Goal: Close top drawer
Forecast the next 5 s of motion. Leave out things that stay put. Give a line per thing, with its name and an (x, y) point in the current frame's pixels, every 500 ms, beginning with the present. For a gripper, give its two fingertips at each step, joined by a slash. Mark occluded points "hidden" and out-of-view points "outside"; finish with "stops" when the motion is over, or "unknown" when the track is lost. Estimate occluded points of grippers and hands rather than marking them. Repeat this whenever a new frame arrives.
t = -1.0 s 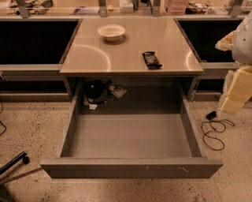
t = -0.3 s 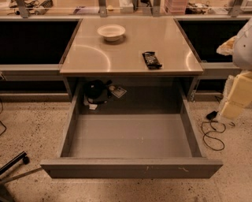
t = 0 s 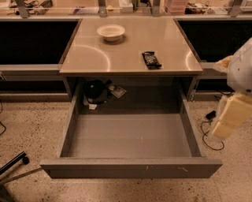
grey top drawer: (130, 126) (130, 126) (130, 126) (130, 126) (130, 126) (130, 126) (130, 125) (129, 115) (129, 112) (129, 111) (129, 107)
robot gripper with yellow fingers: (213, 67)/(212, 140) (192, 101)/(187, 172) (164, 136)/(158, 200) (165, 144)/(160, 200) (160, 160)/(156, 200) (151, 173)/(148, 200) (142, 174)/(137, 200) (139, 161)/(133, 200) (138, 157)/(133, 200) (136, 152)/(130, 198) (136, 143)/(128, 186)

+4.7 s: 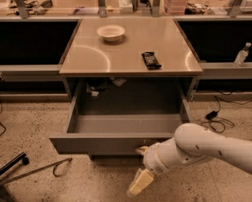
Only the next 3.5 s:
grey top drawer: (129, 111) (128, 105) (128, 100) (128, 94) (128, 88) (127, 86) (127, 84) (127, 84)
robot gripper with yellow fingers: (135, 150)/(130, 195) (136, 139)/(128, 182) (138, 126)/(130, 166) (141, 112)/(133, 151) (143, 102)/(135, 140) (146, 96)/(137, 131) (148, 94)/(138, 127) (146, 95)/(138, 124)

